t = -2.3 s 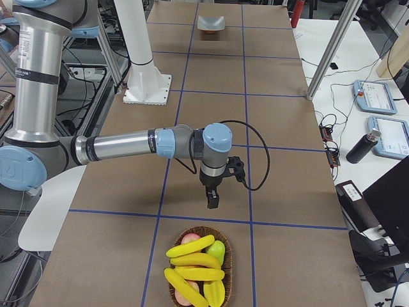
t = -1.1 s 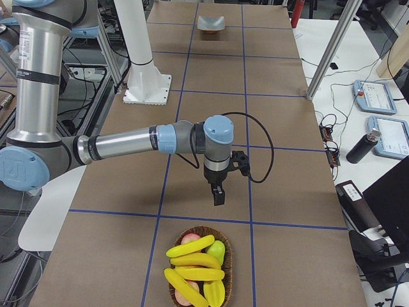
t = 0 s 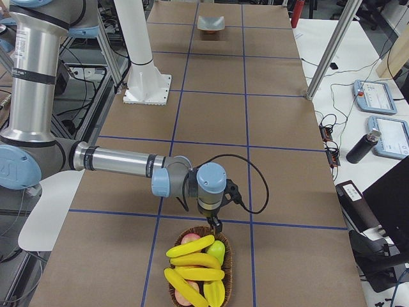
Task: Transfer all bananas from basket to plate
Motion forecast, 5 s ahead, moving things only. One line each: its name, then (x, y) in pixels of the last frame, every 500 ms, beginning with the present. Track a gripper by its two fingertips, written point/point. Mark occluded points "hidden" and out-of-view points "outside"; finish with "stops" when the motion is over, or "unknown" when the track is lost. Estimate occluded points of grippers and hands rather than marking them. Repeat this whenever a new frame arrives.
yellow banana: (190, 247) (191, 246) (191, 246) (191, 246) (209, 228) (227, 210) (237, 175) (245, 136) (247, 100) (240, 70) (231, 51)
robot's left gripper: outside outside outside outside outside outside outside outside outside (243, 4)/(238, 6) (238, 22)/(233, 20)
robot's right gripper: (203, 208)/(213, 228) (198, 226)/(208, 247) (198, 232)/(206, 248) (201, 235)/(205, 243) (211, 227)/(216, 235) (237, 205)/(242, 214) (255, 171)/(258, 179) (260, 130)/(262, 137) (255, 93)/(255, 100) (243, 63)/(242, 69) (232, 48)/(231, 54)

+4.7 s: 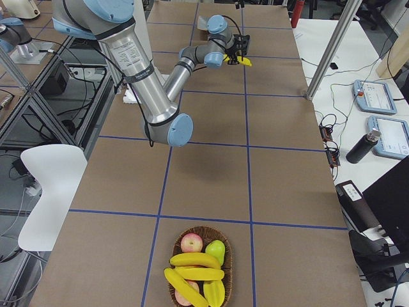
yellow banana: (237, 60) (228, 47) (226, 43) (226, 40) (225, 38) (225, 37) (221, 34) (216, 29) (213, 21) (211, 19) (209, 23)
robot's left gripper: (242, 10)/(238, 11) (235, 27)/(230, 25) (225, 36)/(219, 32) (217, 40)/(210, 35) (213, 41)/(210, 38) (213, 40)/(210, 38) (213, 40)/(210, 39) (210, 32)/(208, 32) (205, 21)/(202, 22) stops
robot's right gripper: (239, 57)/(238, 64) (229, 43)/(228, 50) (227, 37)/(226, 44) (227, 35)/(226, 42) (227, 34)/(226, 41) (228, 26)/(227, 40) (237, 40)/(236, 56) (243, 73)/(244, 89) (245, 97)/(248, 112) (246, 128)/(252, 144) (239, 160)/(249, 177)

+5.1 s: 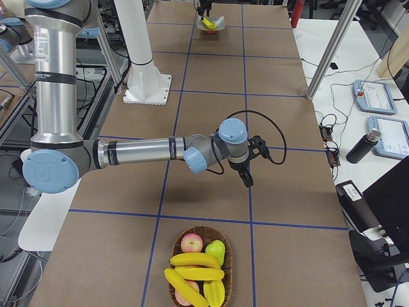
robot's left gripper: (207, 20)/(202, 23) (216, 13)/(209, 17) (224, 10)/(218, 13) (226, 9)/(219, 13) (226, 9)/(220, 12) (226, 7)/(219, 11) stops
robot's right gripper: (238, 165)/(248, 182) (233, 190)/(243, 209) (220, 221)/(230, 243) (193, 252)/(191, 282) (171, 265)/(159, 292) (175, 271)/(157, 296) (182, 275)/(163, 298) (191, 271)/(173, 292) (186, 273)/(167, 293) (182, 275)/(164, 293) (185, 276)/(177, 286)

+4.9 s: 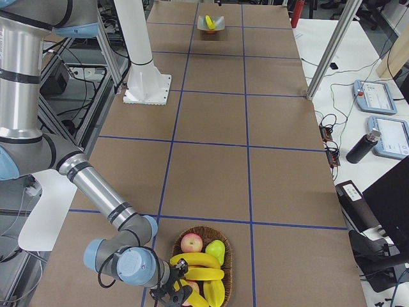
curved yellow banana: (190, 294) (200, 286) (211, 274) (229, 213) (246, 153) (262, 95) (255, 76) (245, 64) (235, 52) (229, 45) (227, 43)
robot's left gripper: (228, 4)/(220, 9) (226, 5)/(219, 9) (226, 6)/(219, 9) (232, 6)/(225, 9) (236, 12)/(231, 13) (237, 18)/(235, 17) (241, 16)/(245, 12) (240, 23)/(248, 17) (236, 29)/(245, 24) (233, 32)/(242, 27) (228, 40)/(237, 36)
robot's right gripper: (184, 277)/(175, 287) (198, 267)/(191, 277) (221, 248)/(215, 260) (253, 180)/(253, 191) (259, 128)/(263, 136) (253, 98)/(259, 104) (243, 74)/(248, 79) (234, 63)/(238, 66) (225, 55)/(229, 56) (222, 52)/(226, 52) (219, 50)/(223, 51)

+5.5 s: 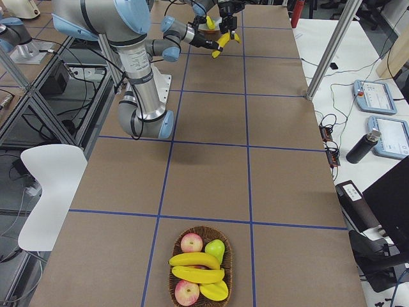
curved yellow banana: (224, 42) (222, 40) (219, 37) (214, 30) (208, 21) (205, 16) (205, 14) (207, 14) (210, 14) (214, 12) (218, 10)
robot's left gripper: (226, 43)/(231, 41) (225, 42)/(228, 40) (222, 39)/(225, 38) (215, 33)/(216, 33) (210, 25)/(210, 25) (210, 15)/(209, 15) (208, 16)/(206, 15) (209, 16)/(207, 16) (213, 16)/(212, 15) (217, 13)/(215, 11) (224, 8)/(223, 6)
robot's right gripper: (218, 50)/(222, 50) (215, 45)/(223, 46) (221, 46)/(230, 49) (236, 61)/(245, 67) (250, 73)/(260, 82) (257, 78)/(267, 89) (259, 82)/(270, 94) stops

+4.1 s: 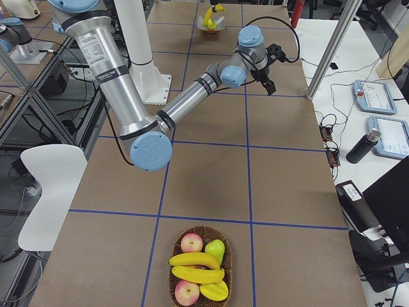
curved yellow banana: (210, 13) (215, 11) (219, 9) (220, 9) (219, 9) (221, 9) (222, 10) (220, 18) (219, 24) (217, 24) (215, 25)
robot's left gripper: (215, 15)/(213, 14) (218, 11)/(217, 10) (226, 7)/(225, 6) (226, 7)/(225, 7) (223, 9)/(222, 8) (225, 8)/(224, 8) (228, 7)/(227, 6) (227, 8)/(226, 7) (226, 8)/(225, 6) (227, 6)/(225, 4) (230, 3)/(227, 2)
robot's right gripper: (259, 81)/(270, 94) (259, 81)/(271, 94) (260, 82)/(271, 95) (260, 83)/(271, 95) (260, 82)/(271, 95) (260, 82)/(271, 95) (260, 83)/(271, 95) (260, 83)/(271, 95) (260, 83)/(271, 95) (261, 83)/(272, 96) (267, 102)/(276, 117)

